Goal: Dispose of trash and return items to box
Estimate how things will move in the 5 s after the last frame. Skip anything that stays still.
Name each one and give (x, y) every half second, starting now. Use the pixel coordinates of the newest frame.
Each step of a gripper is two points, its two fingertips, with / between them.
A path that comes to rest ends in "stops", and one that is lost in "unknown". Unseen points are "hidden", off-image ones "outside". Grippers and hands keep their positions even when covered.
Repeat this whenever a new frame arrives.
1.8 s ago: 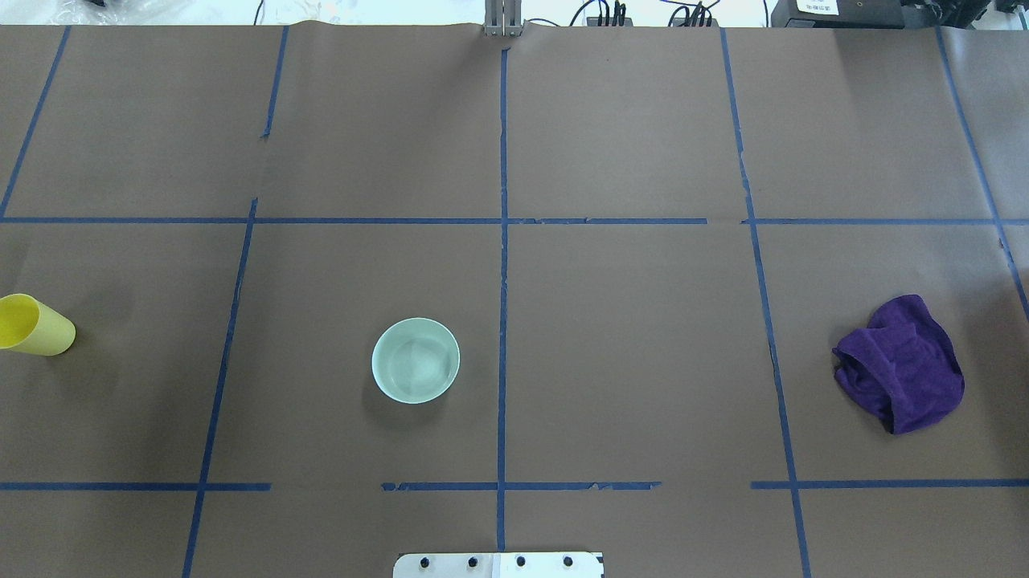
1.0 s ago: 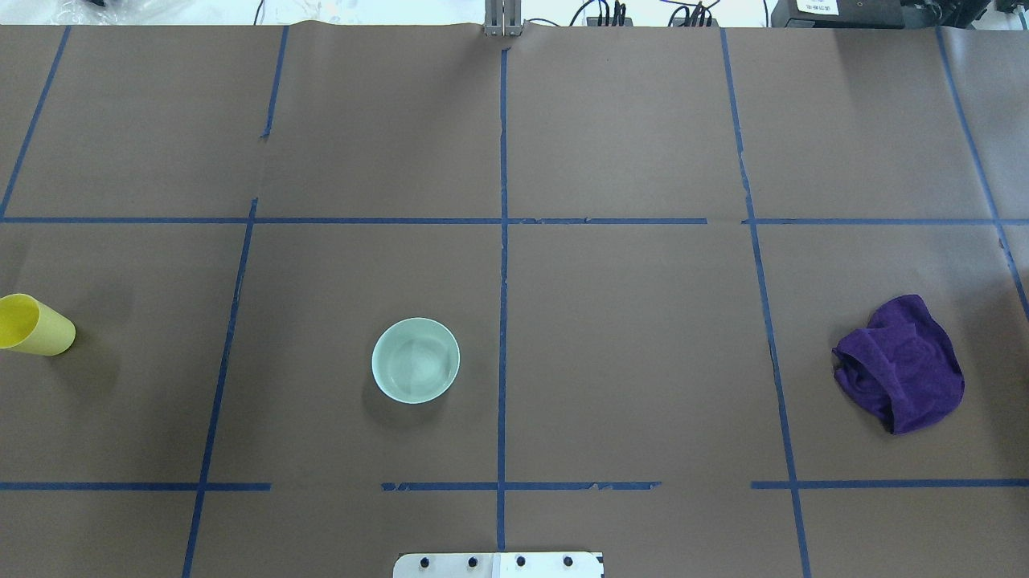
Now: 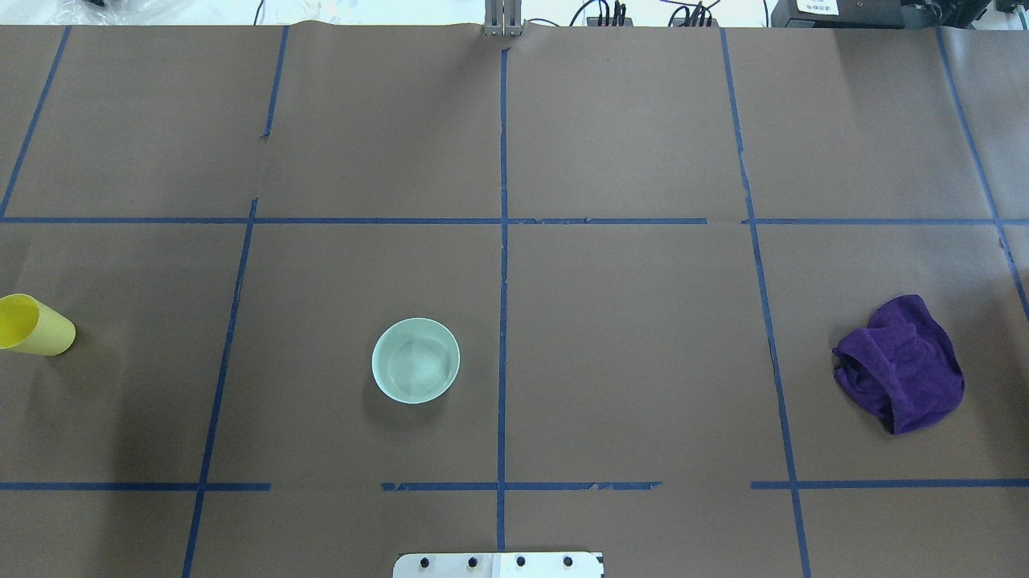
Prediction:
yellow cup: (34, 324) (34, 324) (34, 324) (33, 327) (25, 323) (13, 311) hidden hidden hidden hidden hidden
right gripper: outside outside outside outside outside outside (965, 257)/(1024, 265) (912, 291)/(970, 294) (877, 329)/(928, 326) (880, 342)/(911, 342) (896, 346)/(903, 353)

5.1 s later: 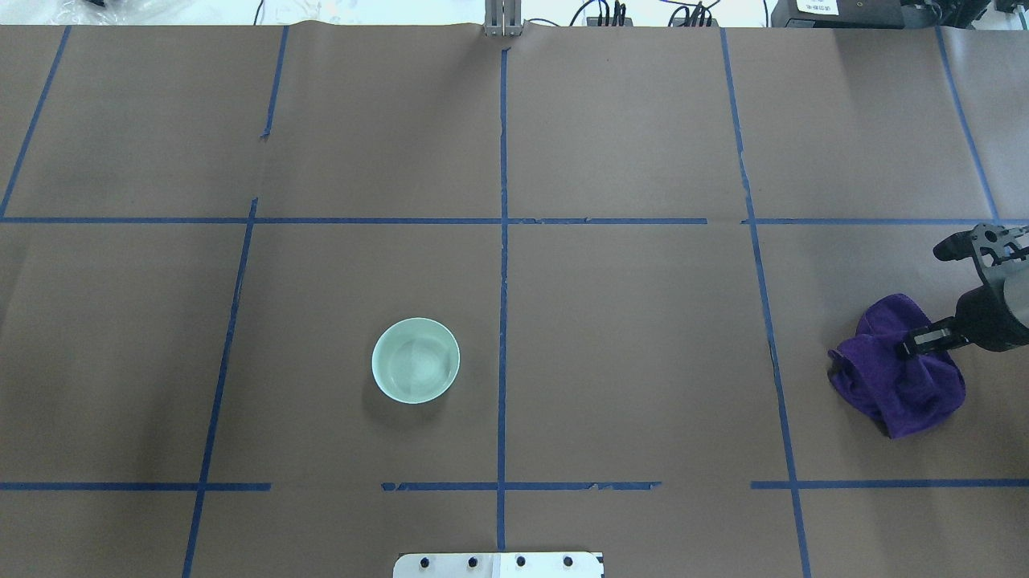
purple cloth: (897, 368) (926, 340) (956, 307) (982, 265) (992, 242) (997, 234) (998, 236) hidden hidden hidden hidden
left gripper: outside outside outside outside outside outside outside outside outside (128, 208)/(68, 222) (229, 261)/(163, 278)
right gripper: (902, 345)/(908, 352) (941, 311)/(947, 318) (980, 274)/(987, 280) outside outside outside outside outside outside outside outside

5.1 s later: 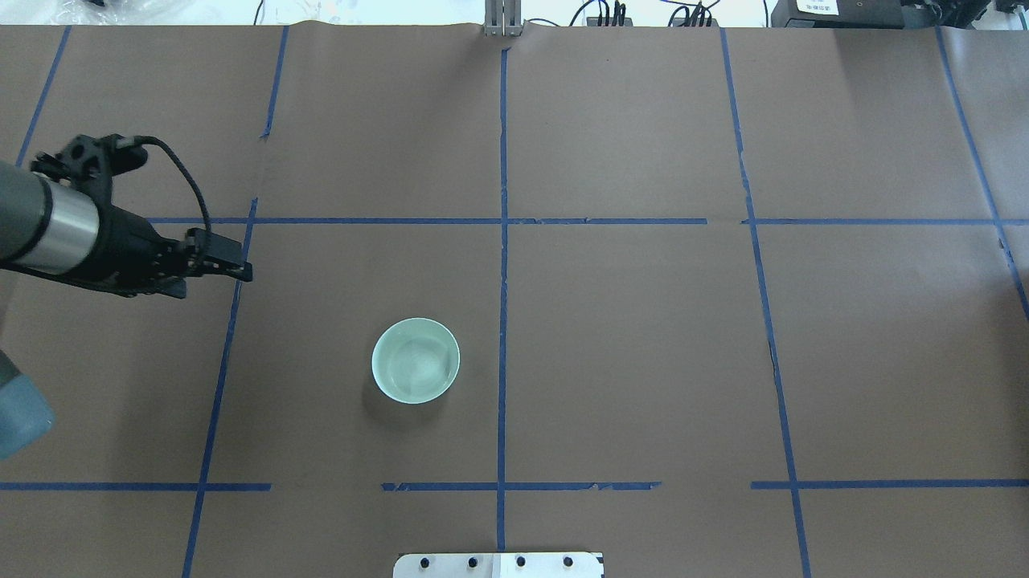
pale green bowl: (415, 360) (415, 360) (415, 360) (420, 367) (425, 373) (389, 316) (322, 240) (218, 182) hidden hidden hidden
left gripper: (251, 273)/(185, 291) (343, 311)/(290, 326) (412, 344)/(371, 358) (411, 354)/(383, 365) (410, 363)/(395, 372) (366, 313)/(353, 327) (292, 237)/(284, 252) (184, 180)/(176, 190) outside outside outside

